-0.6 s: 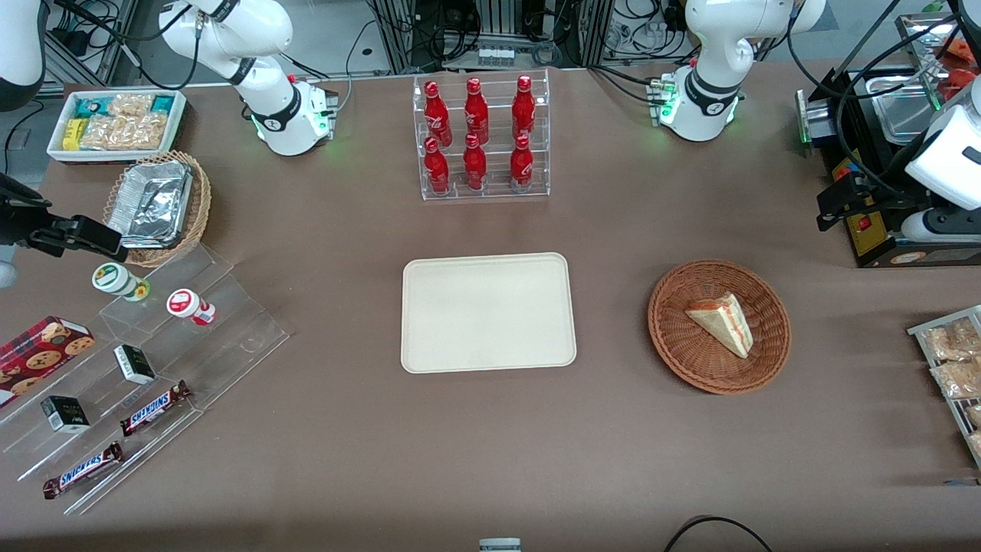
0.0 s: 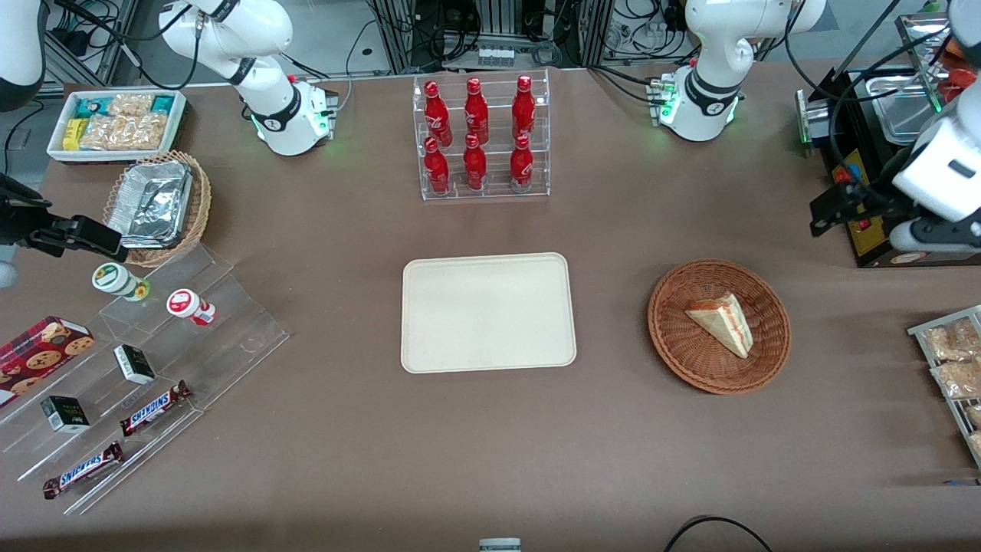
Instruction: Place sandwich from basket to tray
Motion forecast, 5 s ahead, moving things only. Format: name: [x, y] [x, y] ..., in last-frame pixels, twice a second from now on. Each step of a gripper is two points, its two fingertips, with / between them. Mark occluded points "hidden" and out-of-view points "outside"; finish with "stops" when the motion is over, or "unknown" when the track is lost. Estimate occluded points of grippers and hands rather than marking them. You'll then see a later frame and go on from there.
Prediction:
triangular sandwich: [723, 324] [723, 324] [723, 324] [723, 324] [723, 324] [723, 324] [723, 324] [725, 330] [687, 326] [607, 320] [537, 313]
gripper: [815, 231]/[881, 231] [775, 287]/[830, 281] [745, 317]/[782, 294] [729, 313]/[759, 287] [719, 319]/[747, 293] [711, 322]/[739, 297] [710, 321]/[732, 301] [718, 322]/[727, 314] [695, 314]/[702, 310] [599, 298]/[607, 296] [520, 289]/[528, 288]

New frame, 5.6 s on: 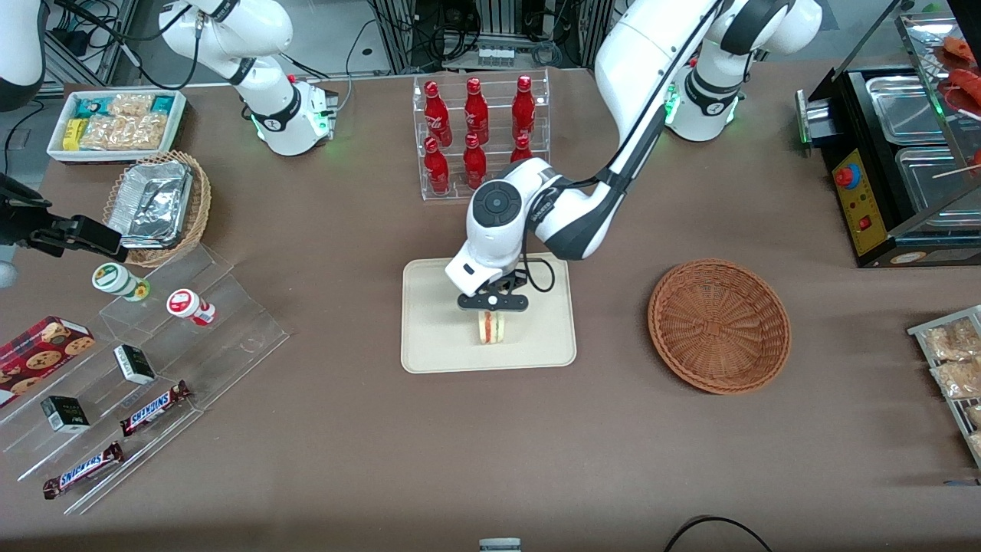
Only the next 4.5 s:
gripper: [488, 293]/[495, 293] [486, 290]/[493, 290] [485, 293]/[498, 294] [465, 293]/[507, 293] [530, 298]/[581, 290] [654, 289]/[712, 281] [754, 265]/[816, 261] [828, 237]/[890, 235] [840, 234]/[903, 233] [829, 232]/[894, 233]

